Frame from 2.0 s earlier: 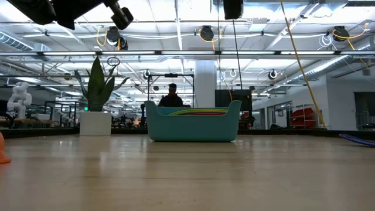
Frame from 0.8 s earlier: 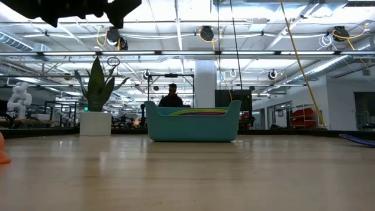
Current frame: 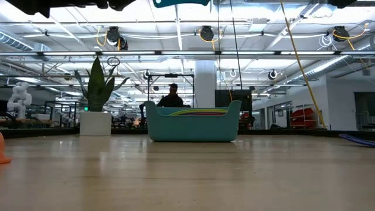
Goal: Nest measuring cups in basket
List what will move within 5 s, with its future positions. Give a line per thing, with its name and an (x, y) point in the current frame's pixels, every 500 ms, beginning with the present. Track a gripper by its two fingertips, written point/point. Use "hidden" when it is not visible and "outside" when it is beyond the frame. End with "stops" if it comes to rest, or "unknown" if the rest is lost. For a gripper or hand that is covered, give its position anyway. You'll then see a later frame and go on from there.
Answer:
blue measuring cup: (184, 1) hidden hidden hidden (189, 1) (193, 37) (199, 69) (202, 82) (209, 88) (210, 95) (209, 100)
robot's left gripper: outside outside outside outside outside (163, 19)/(163, 19) (179, 58)/(179, 58) (180, 65)/(180, 66) (186, 71)/(186, 72) (190, 77)/(190, 79) (188, 84)/(186, 91)

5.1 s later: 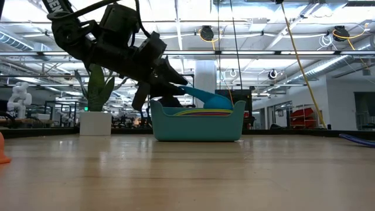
blue measuring cup: (209, 101) (208, 109) (207, 114) stops
robot's left gripper: (188, 84)/(186, 93) (184, 85)/(181, 95) (178, 69)/(176, 73) (186, 72)/(187, 73) (190, 102)/(190, 106) (186, 110)/(186, 110) (186, 110)/(186, 110) (183, 107)/(182, 108) (125, 67)/(112, 60) outside outside

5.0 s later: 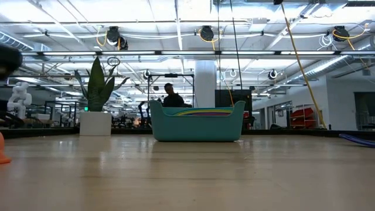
orange measuring cup: (2, 150) (2, 150) (9, 149) (21, 147) (28, 147) (36, 146) (50, 140) (64, 134) (87, 106) (137, 11) hidden
robot's left gripper: outside (39, 120)/(37, 121) outside (16, 152)/(13, 152) outside outside outside outside (49, 74)/(48, 74) outside outside

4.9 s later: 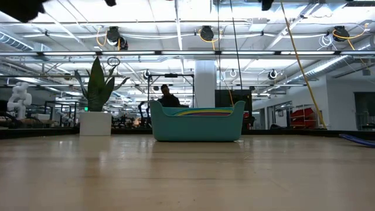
robot's left gripper: outside outside outside outside outside outside outside outside outside outside (138, 12)/(135, 30)
robot's right gripper: outside outside outside outside outside outside outside outside outside outside (214, 11)/(214, 11)

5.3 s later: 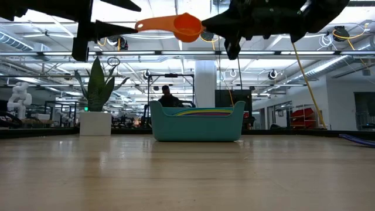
orange measuring cup: (175, 26) (173, 28) (171, 30) (169, 40) (168, 53) (171, 71) (195, 79) (204, 84) (207, 91) (208, 97) (207, 105)
robot's left gripper: (142, 9)/(139, 30) (141, 19)/(137, 39) (140, 20)/(137, 34) (139, 23)/(138, 31) (140, 29)/(139, 29) (147, 46)/(147, 46) (169, 56)/(169, 56) (178, 74)/(178, 74) (182, 73)/(182, 73) (182, 80)/(181, 84) (181, 82)/(181, 86)
robot's right gripper: (205, 22)/(205, 22) (201, 28)/(201, 28) (201, 28)/(201, 28) (202, 31)/(202, 31) (202, 31)/(200, 38) (211, 26)/(211, 39) outside/(227, 7) stops

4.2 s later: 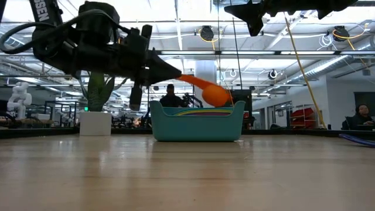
orange measuring cup: (208, 91) (207, 100) (206, 109) stops
robot's left gripper: (182, 73)/(182, 75) (181, 84)/(180, 89) (181, 80)/(181, 82) (188, 82)/(188, 83) (189, 94)/(190, 94) (187, 113)/(190, 116) (187, 114)/(189, 115) (188, 114)/(190, 114) (186, 85)/(190, 84) (181, 44)/(182, 33) (176, 18)/(174, 2)
robot's right gripper: outside/(227, 6) outside/(227, 7) outside/(227, 8) outside/(227, 8) outside/(228, 9) outside/(234, 3) outside outside outside/(247, 9) (266, 40)/(266, 54) (297, 85)/(294, 93)

